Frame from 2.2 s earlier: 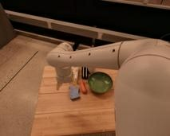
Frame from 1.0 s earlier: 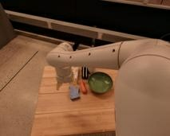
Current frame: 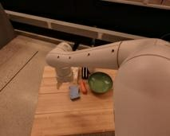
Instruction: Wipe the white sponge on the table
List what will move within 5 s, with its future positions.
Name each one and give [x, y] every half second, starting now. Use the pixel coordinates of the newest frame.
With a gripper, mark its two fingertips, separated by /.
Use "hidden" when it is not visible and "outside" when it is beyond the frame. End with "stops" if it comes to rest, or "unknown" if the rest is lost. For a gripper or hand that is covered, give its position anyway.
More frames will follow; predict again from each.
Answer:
robot's right gripper: [59, 90]/[75, 87] [57, 84]/[72, 79] [57, 84]/[72, 79] [64, 92]/[78, 87] [66, 94]/[80, 89] [67, 94]/[80, 90] [67, 94]/[80, 89] [66, 94]/[78, 89] [66, 96]/[79, 91] [71, 95]/[76, 93] [78, 95]/[79, 95]

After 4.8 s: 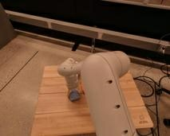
blue-gray sponge: [74, 95] [75, 95] hidden hidden hidden [67, 94] [70, 100] hidden hidden hidden hidden
robot's right gripper: [75, 94]/[76, 94] [81, 94]/[81, 93] [78, 90]/[78, 90] [73, 88]/[74, 87] [68, 87]/[68, 86] [64, 93]/[65, 92] [71, 99]/[72, 98] [77, 93]/[78, 93] [78, 89]/[78, 89] [74, 86]/[75, 85] [64, 86]/[65, 86]

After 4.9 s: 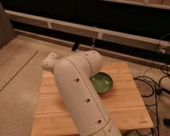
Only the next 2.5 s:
blue-gray sponge: hidden [64, 94] [72, 94] [79, 94] hidden [76, 90]
robot's right gripper: [66, 85]/[67, 85] [63, 92]/[63, 92] [72, 95]/[73, 95] [78, 91]/[79, 91] [72, 87]/[78, 84] [68, 90]/[82, 84]

